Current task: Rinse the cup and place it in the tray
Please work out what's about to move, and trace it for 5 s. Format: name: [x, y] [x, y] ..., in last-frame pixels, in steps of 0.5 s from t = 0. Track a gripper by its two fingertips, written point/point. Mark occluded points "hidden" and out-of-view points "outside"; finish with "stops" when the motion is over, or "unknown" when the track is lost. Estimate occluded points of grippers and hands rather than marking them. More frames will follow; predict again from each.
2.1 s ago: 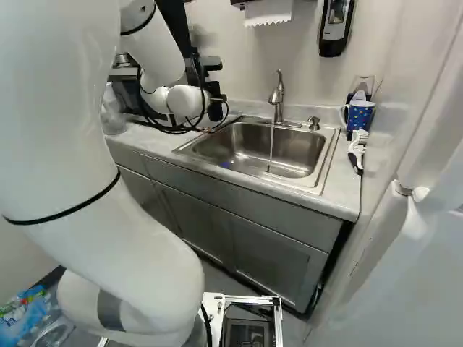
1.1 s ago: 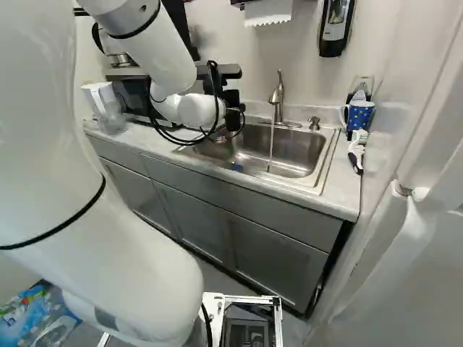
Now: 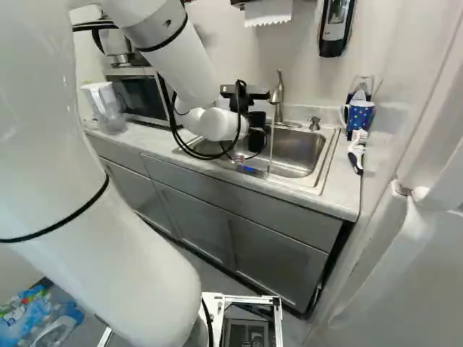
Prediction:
dark plastic cup: [256, 132] [268, 134] [272, 134] stops
robot gripper: [250, 126]/[268, 129] [260, 129]/[280, 132] [265, 129]/[284, 133] stops

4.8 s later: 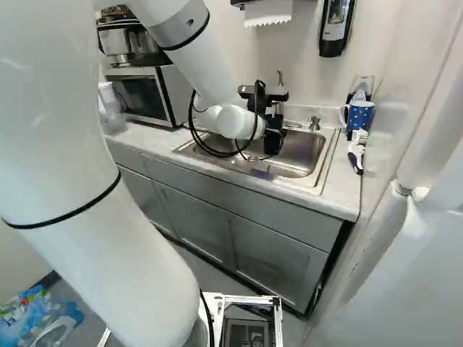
dark plastic cup: [273, 134] [273, 134] [273, 134] [273, 134] [273, 134] [273, 134] [272, 134] [262, 132] [251, 128] [240, 119] [234, 112]
robot gripper: [265, 129]/[285, 132] [265, 129]/[285, 132] [265, 129]/[285, 132] [265, 129]/[285, 132] [265, 129]/[285, 132] [265, 129]/[285, 132] [264, 129]/[284, 132] [255, 127]/[274, 130] [244, 122]/[263, 125] [234, 114]/[253, 116] [228, 106]/[247, 108]

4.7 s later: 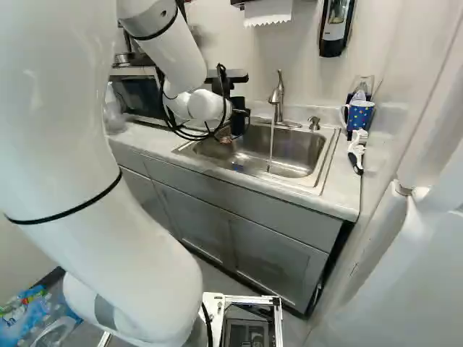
dark plastic cup: [237, 116] [233, 109] [231, 104] [230, 101] [230, 98] stops
robot gripper: [230, 110]/[250, 112] [226, 103]/[246, 105] [224, 98]/[243, 100] [224, 95]/[243, 97] [224, 92]/[242, 95] [224, 91]/[241, 98] [225, 90]/[240, 101] [226, 89]/[239, 103] [228, 88]/[237, 104] [230, 87]/[234, 105] [232, 86]/[231, 105]

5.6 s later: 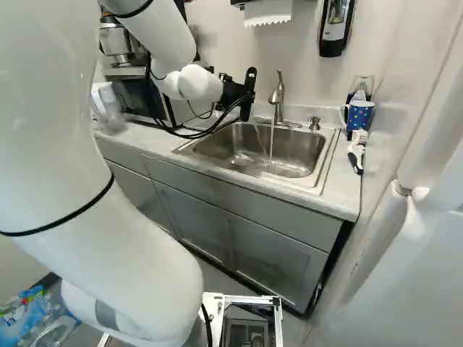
robot gripper: [234, 86]/[230, 105] [234, 86]/[230, 105] [233, 86]/[231, 105] [231, 86]/[233, 105] [228, 87]/[236, 105] [226, 88]/[238, 104] [225, 89]/[240, 103] [224, 90]/[242, 100] [224, 91]/[242, 98] [224, 92]/[243, 95] [221, 91]/[240, 93]

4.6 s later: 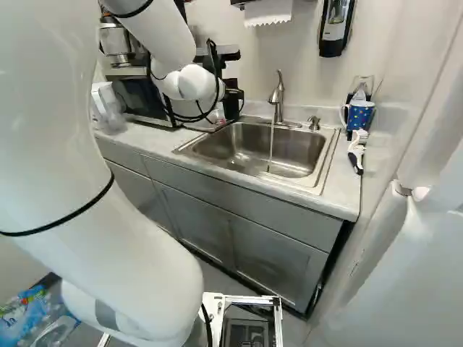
dark plastic cup: [230, 98] [226, 97] [218, 94] [211, 94] [209, 98] [210, 105] [210, 109] stops
robot gripper: [224, 93]/[243, 95] [220, 91]/[239, 93] [212, 87]/[230, 89] [205, 88]/[223, 89] [202, 92]/[220, 94] [203, 99]/[221, 101] [202, 103]/[224, 105] [201, 102]/[226, 105] [200, 98]/[227, 100] [200, 94]/[227, 96] [206, 94]/[232, 97]

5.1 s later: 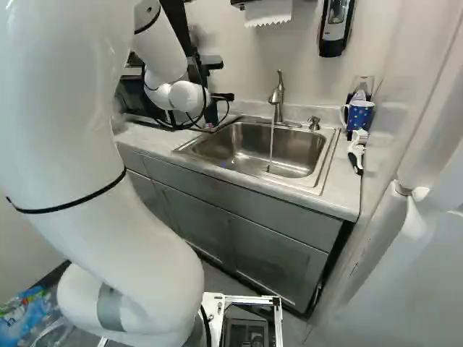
robot gripper: [207, 95]/[234, 97] [214, 91]/[241, 93] [221, 86]/[249, 88] [231, 77]/[260, 79] [238, 70]/[267, 72] [245, 64]/[274, 65] [251, 57]/[281, 58] [254, 54]/[284, 55] stops

